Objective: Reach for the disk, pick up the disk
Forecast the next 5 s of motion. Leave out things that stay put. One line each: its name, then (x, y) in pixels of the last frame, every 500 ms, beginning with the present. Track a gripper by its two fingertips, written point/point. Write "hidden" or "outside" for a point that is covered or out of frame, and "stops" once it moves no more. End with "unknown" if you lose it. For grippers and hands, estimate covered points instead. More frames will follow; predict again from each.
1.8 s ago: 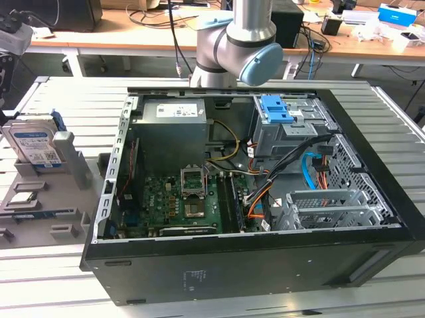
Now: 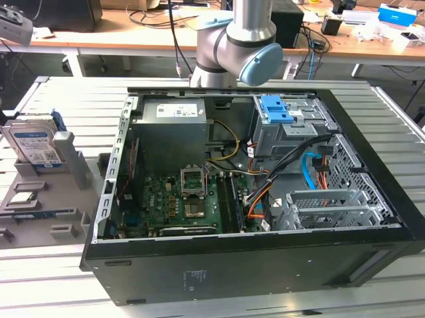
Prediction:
black robot gripper: (0, 133)/(6, 122) (0, 132)/(6, 121) (0, 130)/(7, 119) (0, 126)/(9, 115) (0, 123)/(11, 113) (0, 121)/(12, 110) (1, 121)/(14, 108) (2, 121)/(15, 107) (2, 121)/(16, 107) (3, 121)/(16, 106) (7, 125)/(20, 112)

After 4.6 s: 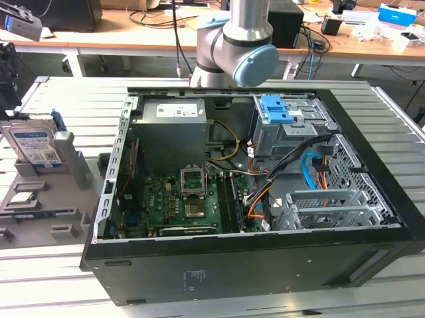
black robot gripper: (3, 121)/(17, 106) (7, 126)/(21, 113) (11, 131)/(24, 119) (12, 135)/(26, 122) (14, 138)/(27, 125) (15, 140)/(28, 126) (16, 141)/(27, 128) (17, 140)/(25, 130) stops

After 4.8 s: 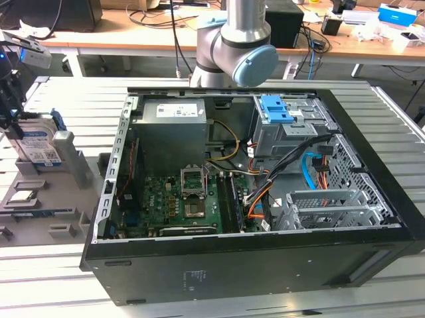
hard disk in blue caddy: (39, 143) (37, 139) (35, 136) (34, 133) (32, 129) (30, 125) (29, 121) (27, 117) (25, 113) (24, 109) (22, 106)
black robot gripper: (18, 139)/(23, 132) (15, 135)/(21, 128) (13, 131)/(18, 124) (11, 128)/(16, 120) (9, 124)/(14, 117) (7, 120)/(12, 113) (5, 115)/(10, 108) (3, 111)/(8, 104) (1, 106)/(6, 100) (0, 103)/(4, 96) outside

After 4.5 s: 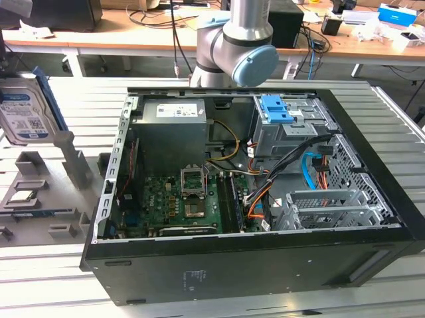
hard disk in blue caddy: (24, 109) (22, 106) (20, 102) (18, 97) (16, 93) (14, 88) (12, 84) (10, 79) (9, 74) (7, 69) (5, 63)

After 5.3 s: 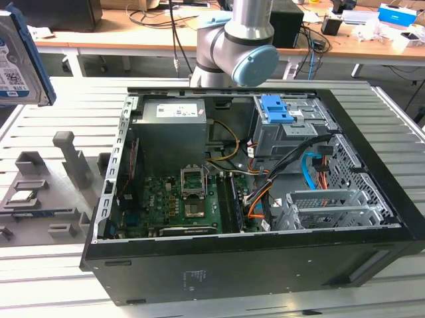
hard disk in blue caddy: (3, 59) (1, 49) (0, 42) (0, 36) (7, 36) (14, 35) (20, 35) (30, 35) (45, 36) (60, 36) (70, 36)

